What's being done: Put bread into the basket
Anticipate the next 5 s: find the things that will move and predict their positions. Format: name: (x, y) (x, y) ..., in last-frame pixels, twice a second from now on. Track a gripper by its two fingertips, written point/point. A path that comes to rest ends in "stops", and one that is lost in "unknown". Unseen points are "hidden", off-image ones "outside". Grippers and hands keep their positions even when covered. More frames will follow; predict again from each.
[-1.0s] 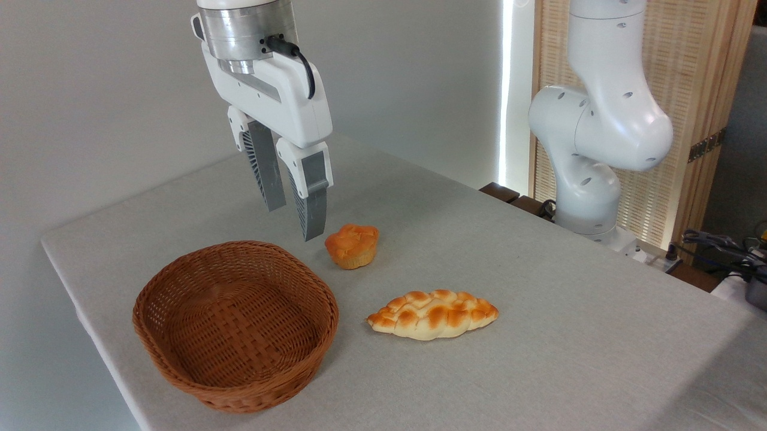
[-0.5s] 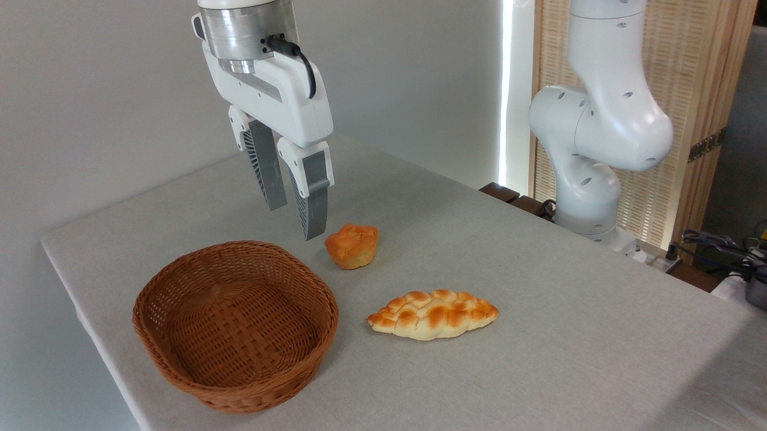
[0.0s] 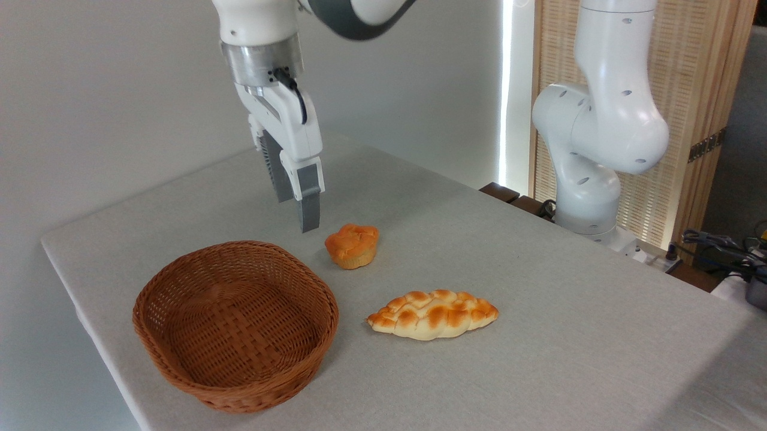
small round muffin bread: (352, 245) (352, 245) (354, 245) (356, 246) (356, 247) (357, 247) (355, 229) (278, 213) (215, 278) (209, 284) (204, 291)
robot gripper: (309, 230)/(285, 200) (354, 242)/(342, 217) (357, 252)/(346, 227) (355, 251)/(347, 232) (354, 246)/(349, 235) (354, 244)/(350, 237) (352, 225)/(348, 219) (277, 208)/(273, 202) (216, 273)/(212, 265) (218, 277)/(207, 257) (220, 281)/(202, 250)

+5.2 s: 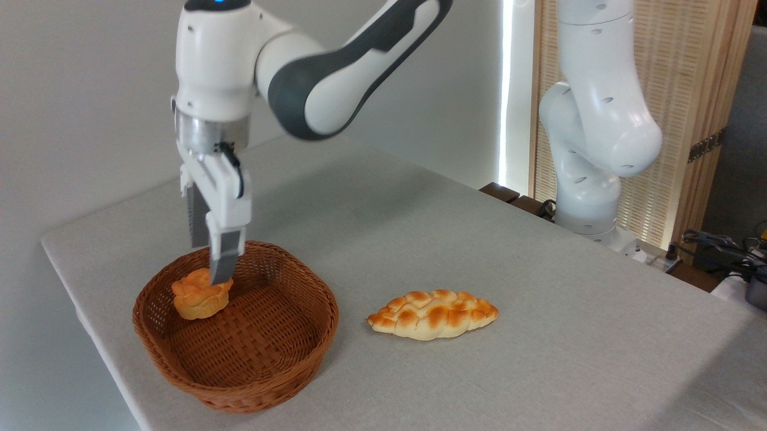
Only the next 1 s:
robot gripper: (221, 283)/(200, 247) (266, 251)/(238, 218) (303, 225)/(268, 195)

